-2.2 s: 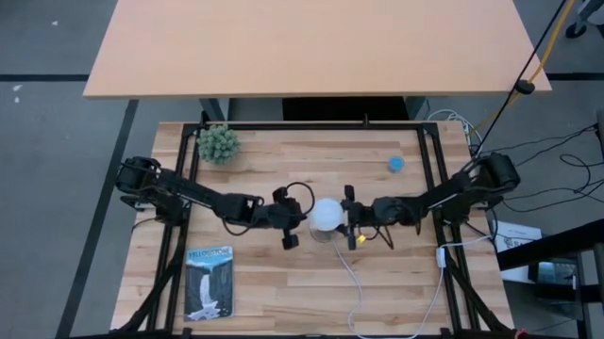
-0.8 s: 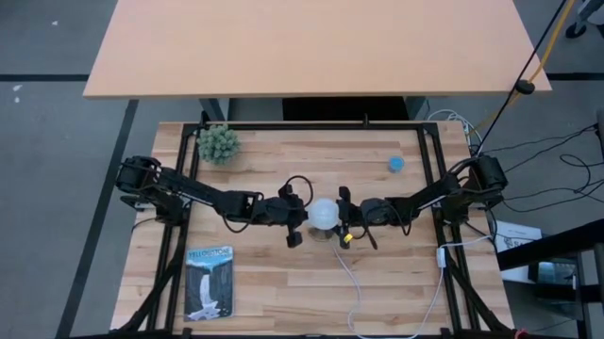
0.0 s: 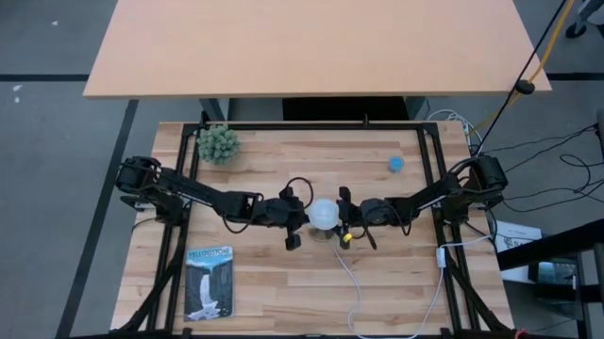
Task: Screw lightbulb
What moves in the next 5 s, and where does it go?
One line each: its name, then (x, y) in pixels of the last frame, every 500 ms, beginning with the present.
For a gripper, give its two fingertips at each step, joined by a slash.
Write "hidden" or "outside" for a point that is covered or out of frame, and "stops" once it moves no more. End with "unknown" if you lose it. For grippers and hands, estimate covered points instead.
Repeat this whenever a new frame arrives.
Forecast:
robot's left gripper: (313, 220)/(313, 220) (313, 220)/(313, 220) (311, 220)/(311, 220) (308, 230)/(308, 230) (321, 253)/(321, 253) (323, 248)/(323, 248) (324, 245)/(324, 245) (323, 236)/(323, 237) (315, 232)/(315, 233) (320, 234)/(320, 235) (320, 229)/(320, 229)
robot's right gripper: (317, 224)/(318, 213) (317, 226)/(318, 212) (326, 226)/(327, 210) (358, 229)/(360, 218) (360, 219)/(360, 219) (337, 196)/(337, 196) (323, 202)/(323, 202) (320, 203)/(320, 203) (320, 203)/(320, 203) (319, 204)/(319, 204) (320, 208)/(320, 208)

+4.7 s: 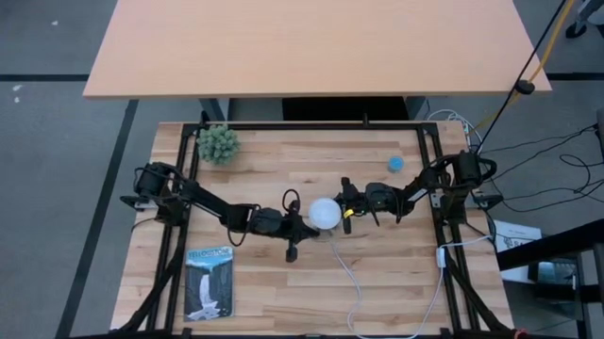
robot's left gripper: (320, 234)/(320, 234) (321, 227)/(321, 227) (320, 227)/(320, 227) (320, 225)/(320, 225) (316, 222)/(316, 222) (315, 231)/(315, 231) (316, 229)/(316, 230) (319, 234)/(319, 234) (323, 228)/(323, 228) stops
robot's right gripper: (320, 206)/(320, 206) (320, 211)/(320, 211) (325, 210)/(325, 210) (329, 220)/(329, 220) (332, 229)/(332, 229) (333, 211)/(333, 211) (326, 207)/(326, 207) (325, 208)/(325, 208) (325, 210)/(325, 210) (332, 225)/(332, 225) (329, 208)/(329, 208)

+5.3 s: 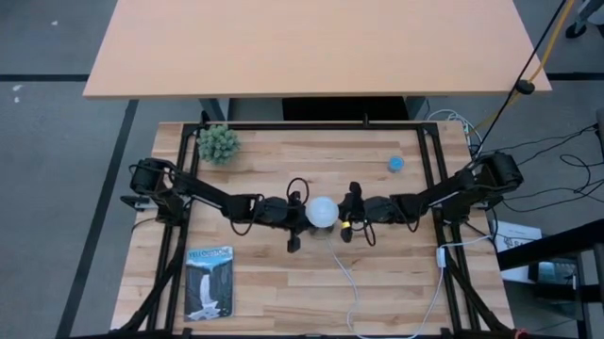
robot's left gripper: (319, 226)/(319, 226) (314, 225)/(314, 225) (316, 233)/(316, 233) (317, 226)/(317, 226) (313, 224)/(313, 224) (303, 232)/(303, 232) (283, 218)/(283, 218) (281, 225)/(281, 225) (282, 221)/(282, 221) (284, 213)/(284, 213) (285, 215)/(285, 215)
robot's right gripper: (325, 209)/(325, 209) (327, 230)/(327, 230) (329, 215)/(329, 215) (326, 224)/(326, 224) (333, 240)/(333, 240) (358, 242)/(358, 242) (360, 244)/(360, 244) (353, 247)/(353, 247) (364, 253)/(364, 253) (363, 255)/(363, 255) (356, 252)/(356, 252)

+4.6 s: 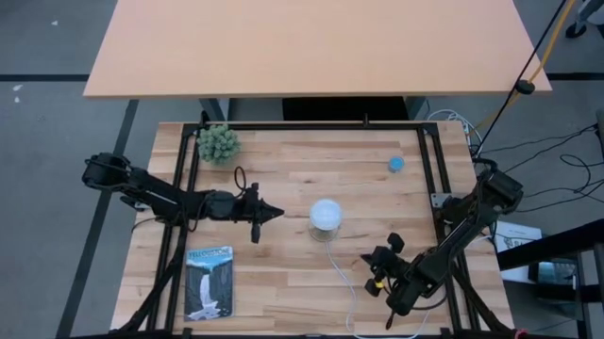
robot's left gripper: (284, 213)/(284, 213) (285, 216)/(285, 216) (298, 219)/(298, 219) (319, 207)/(319, 207) (323, 209)/(323, 209) (321, 219)/(321, 219) (322, 217)/(322, 217) (326, 209)/(326, 209) (330, 200)/(330, 200) (328, 217)/(328, 217) (324, 224)/(324, 224)
robot's right gripper: (362, 256)/(362, 256) (355, 250)/(355, 250) (344, 243)/(344, 243) (327, 236)/(327, 236) (320, 226)/(320, 226) (324, 224)/(324, 224) (332, 230)/(332, 230) (330, 225)/(330, 225) (330, 226)/(330, 226) (330, 226)/(330, 226) (339, 224)/(339, 224)

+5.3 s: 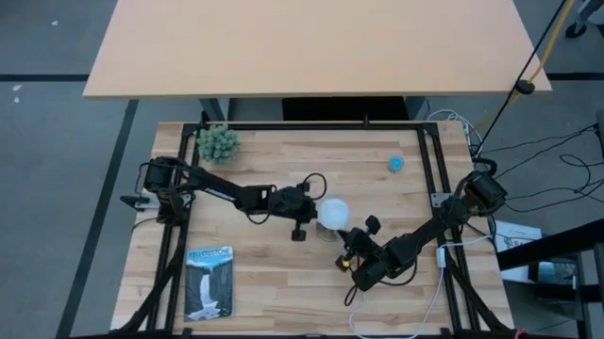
white globe light bulb: (333, 214) (333, 214) (342, 208) (342, 208) (342, 210) (341, 218) (341, 216) (342, 213) (342, 215) (344, 202) (347, 202)
round lamp base with white cord: (329, 228) (329, 228) (336, 223) (336, 223) (337, 224) (336, 230) (337, 228) (337, 227) (337, 228) (339, 218) (342, 218)
robot's left gripper: (322, 218)/(322, 218) (330, 208)/(330, 208) (328, 227)/(328, 227) (328, 204)/(328, 204) (345, 206)/(345, 206) (342, 217)/(342, 217) (342, 214)/(342, 214) (342, 215)/(342, 215) (341, 216)/(341, 216) (343, 201)/(343, 201) (342, 192)/(342, 192)
robot's right gripper: (338, 230)/(338, 230) (329, 225)/(329, 225) (337, 221)/(337, 221) (338, 232)/(338, 232) (340, 225)/(340, 225) (348, 219)/(348, 219) (344, 233)/(344, 233) (343, 221)/(343, 221) (346, 226)/(346, 226) (342, 227)/(342, 227) (342, 221)/(342, 221)

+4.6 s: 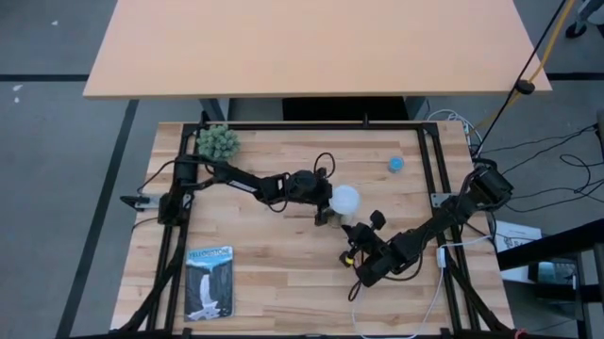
white globe light bulb: (344, 200) (348, 202) (351, 205) (353, 209) (349, 211) (338, 212) (326, 213) (322, 213) (322, 213) (322, 213) (313, 208)
round lamp base with white cord: (340, 217) (342, 219) (344, 221) (346, 223) (343, 225) (334, 226) (324, 227) (320, 227) (320, 227) (320, 227) (312, 223)
robot's left gripper: (343, 200)/(343, 200) (343, 197)/(343, 197) (347, 205)/(347, 205) (345, 212)/(345, 212) (343, 216)/(343, 216) (340, 204)/(340, 204) (305, 190)/(305, 191) (304, 202)/(304, 202) (316, 203)/(316, 203) (324, 213)/(324, 213) (316, 213)/(316, 213)
robot's right gripper: (342, 225)/(342, 225) (342, 220)/(342, 220) (346, 216)/(346, 216) (359, 219)/(359, 219) (370, 241)/(370, 241) (355, 220)/(355, 220) (328, 231)/(328, 231) (339, 229)/(339, 229) (328, 229)/(328, 229) (324, 222)/(324, 222) (329, 220)/(329, 220)

